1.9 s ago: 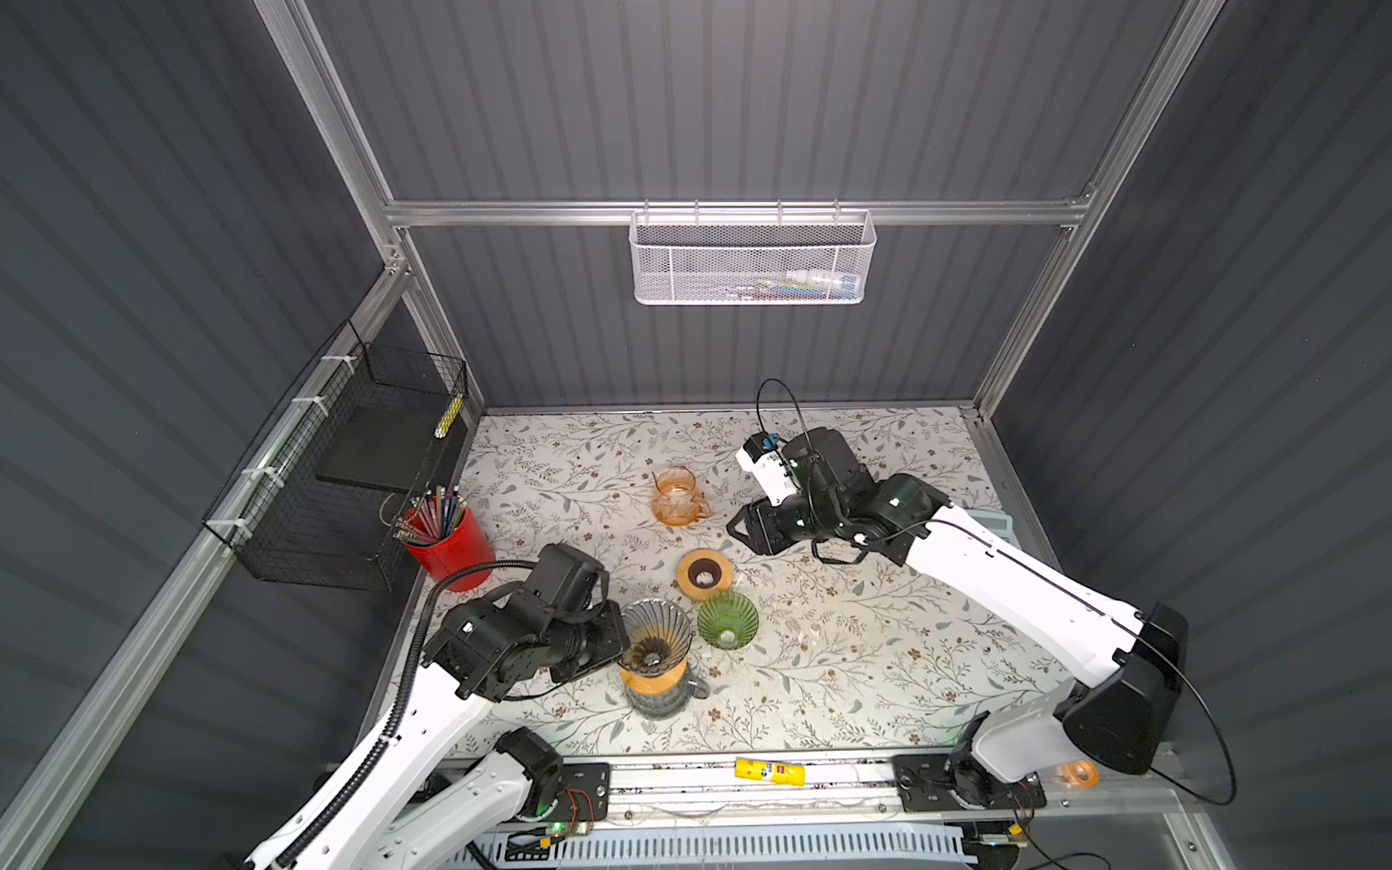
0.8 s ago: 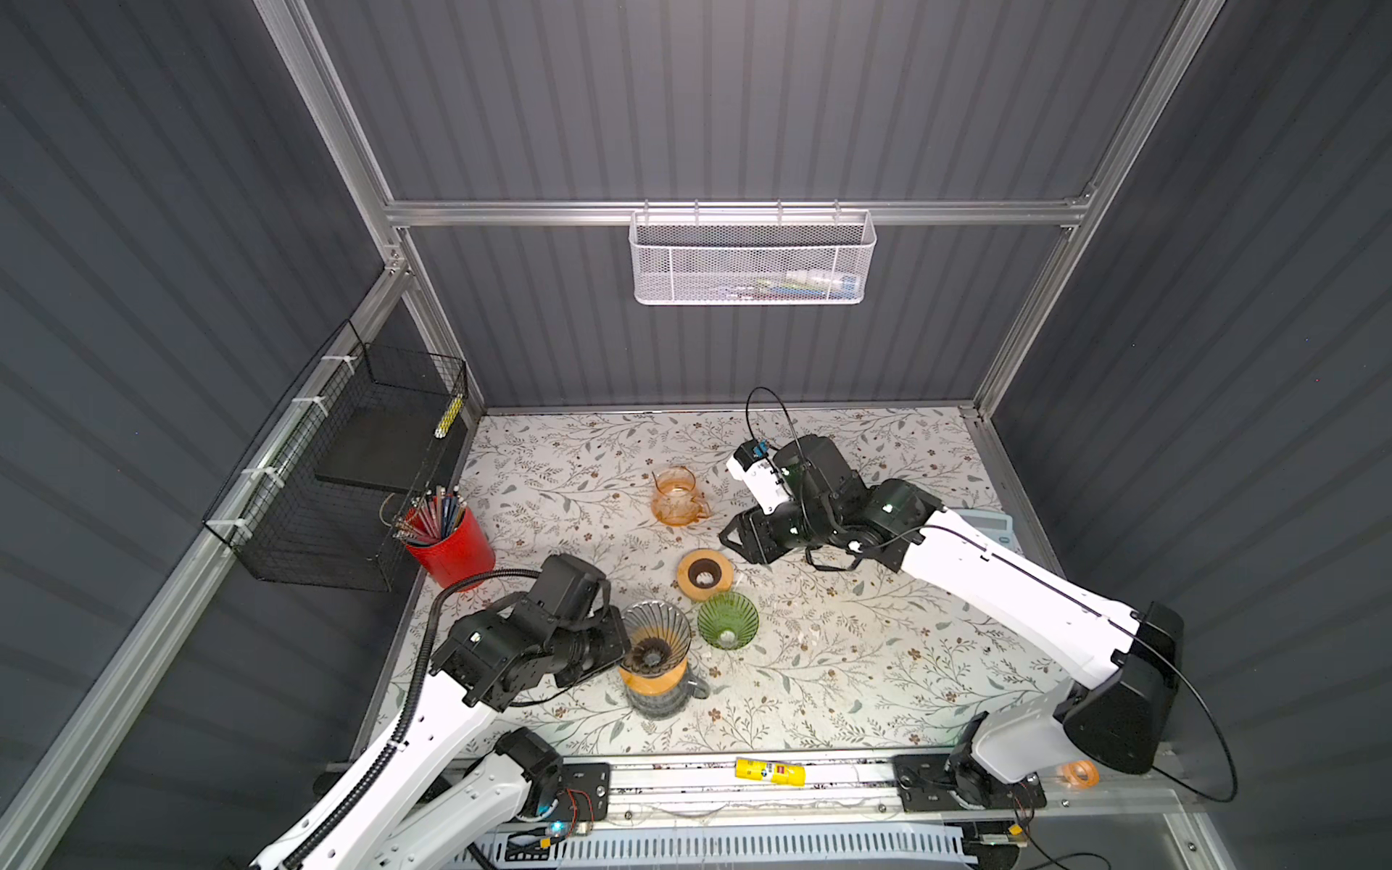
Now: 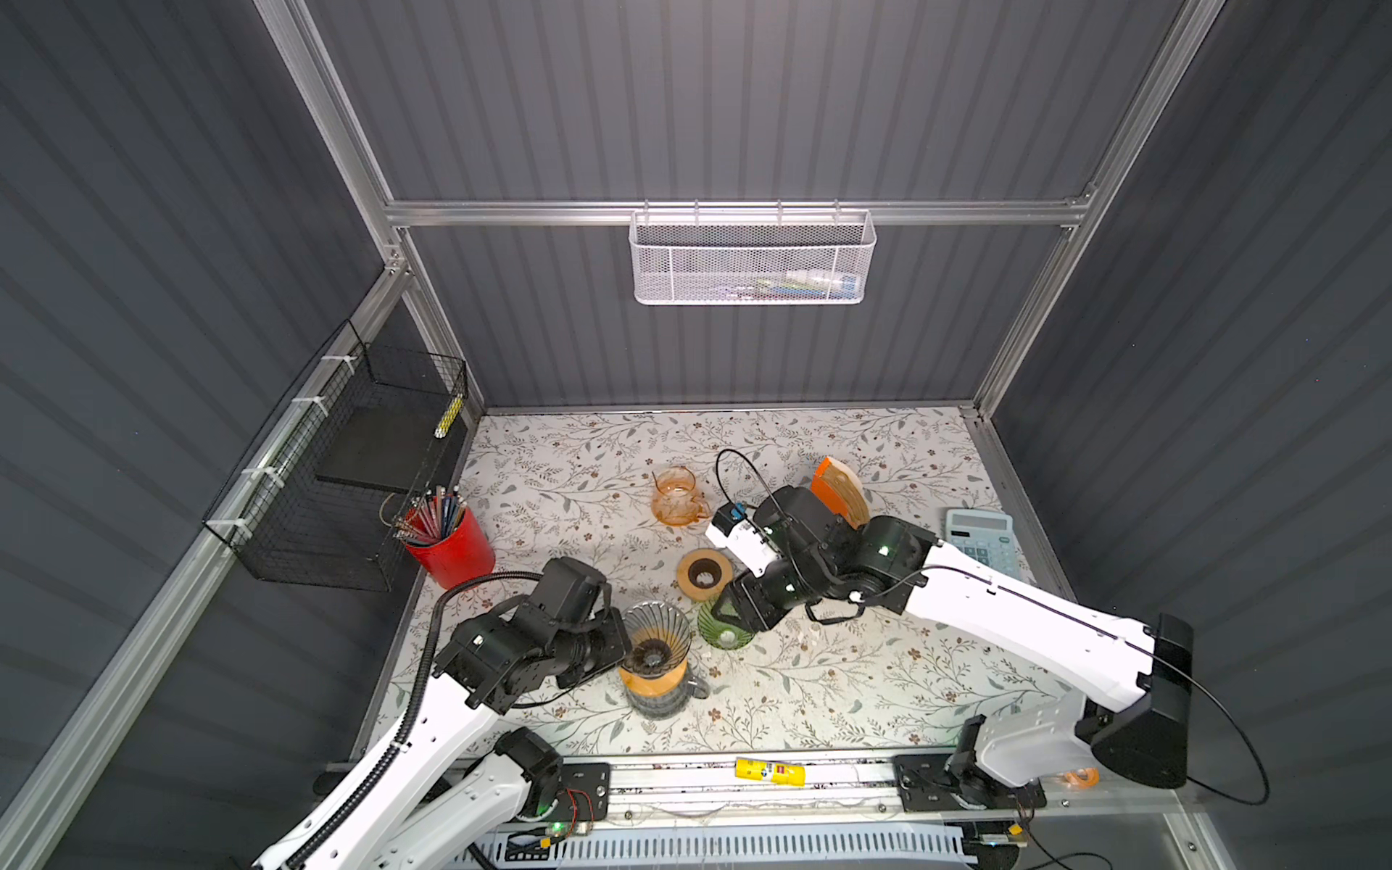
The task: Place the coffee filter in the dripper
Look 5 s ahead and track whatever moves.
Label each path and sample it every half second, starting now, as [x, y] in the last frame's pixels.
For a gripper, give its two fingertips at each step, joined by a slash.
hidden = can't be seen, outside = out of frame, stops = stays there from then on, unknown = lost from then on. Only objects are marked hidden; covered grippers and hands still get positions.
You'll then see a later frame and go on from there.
robot's right gripper: [714, 615]/[733, 600] [691, 639]/[710, 624] [684, 637]/[698, 627] [681, 634]/[690, 628] stops

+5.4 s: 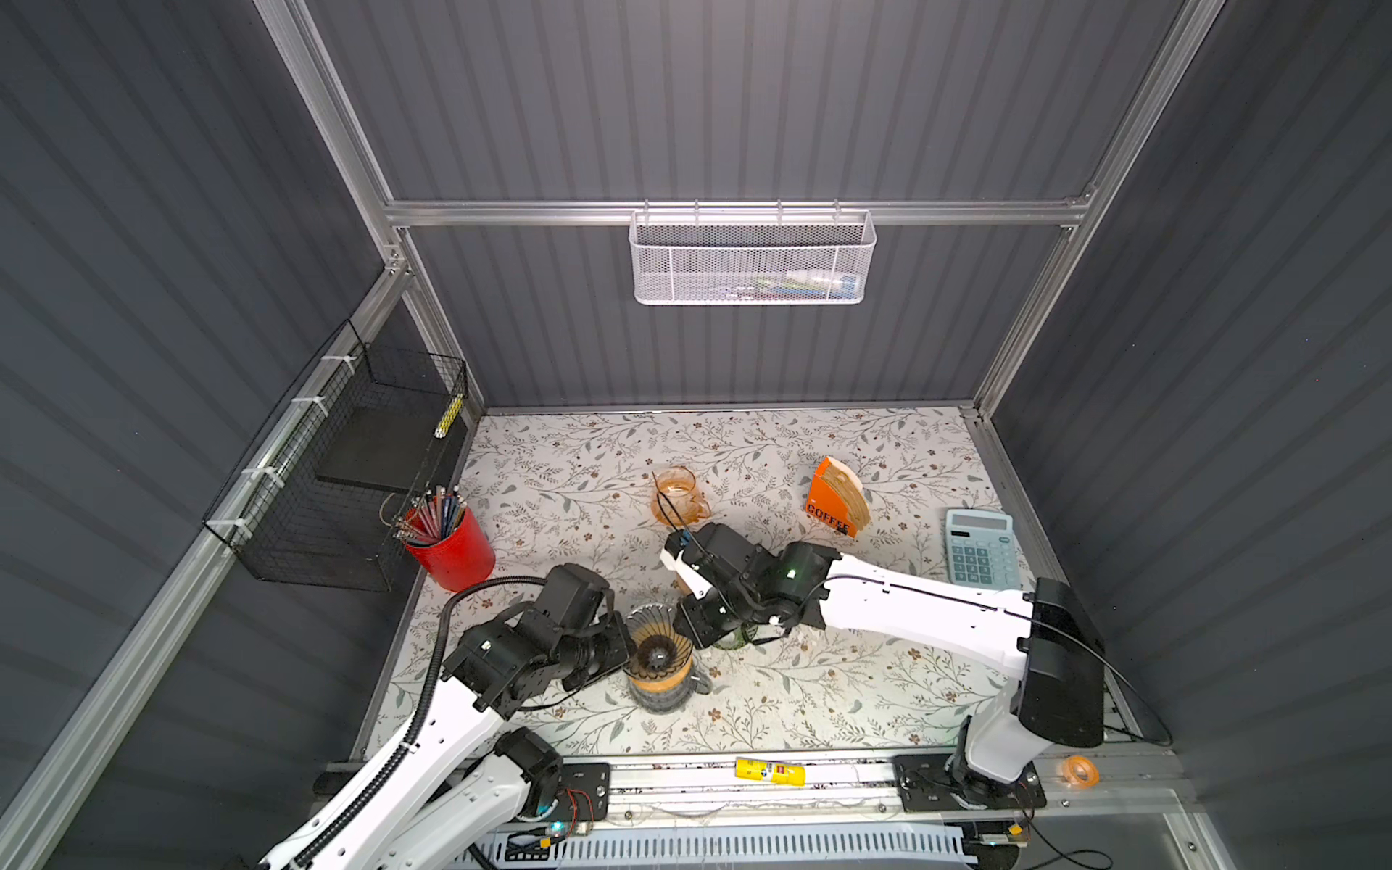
robot's left gripper: [631, 645]/[636, 642] [627, 646]/[639, 641] [625, 634]/[638, 628] [619, 627]/[634, 619] [603, 614]/[619, 606] [633, 559]/[650, 554] [664, 526]/[680, 521] [671, 524]/[687, 519] [685, 523]/[700, 519] stops
robot's right gripper: [674, 631]/[681, 627] [673, 640]/[683, 633] [669, 636]/[683, 626] [669, 629]/[686, 617] [676, 608]/[693, 596] [727, 571]/[745, 562] [829, 538]/[847, 535] [863, 541]/[878, 542] [866, 537]/[875, 538] [860, 530]/[868, 531] [858, 525]/[866, 525]

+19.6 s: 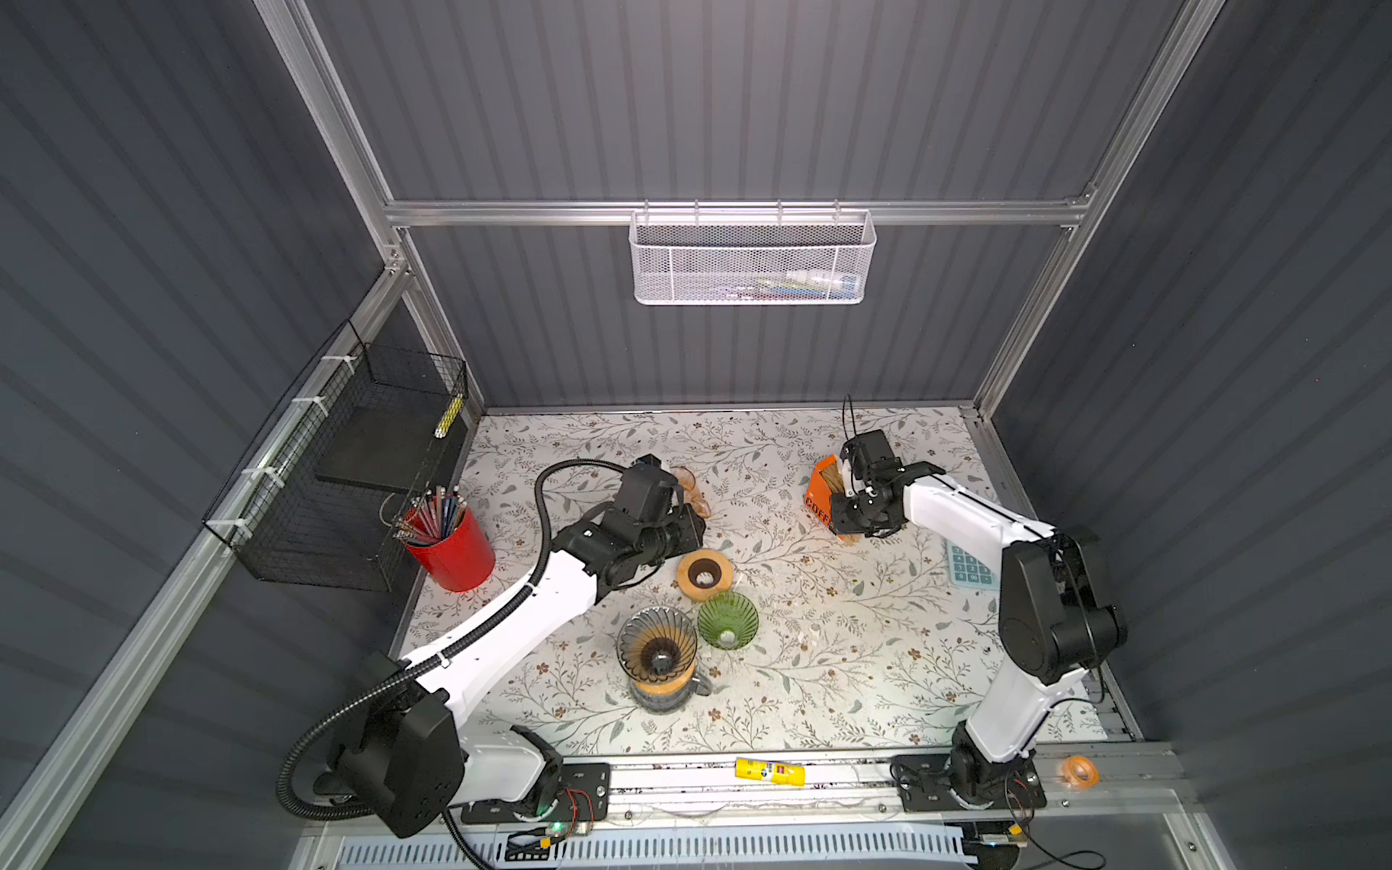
brown paper coffee filter: [842, 507] [842, 509] [842, 509] [842, 511] [843, 514] [845, 518] [846, 520] [846, 521] [846, 527] [844, 537] [841, 546]

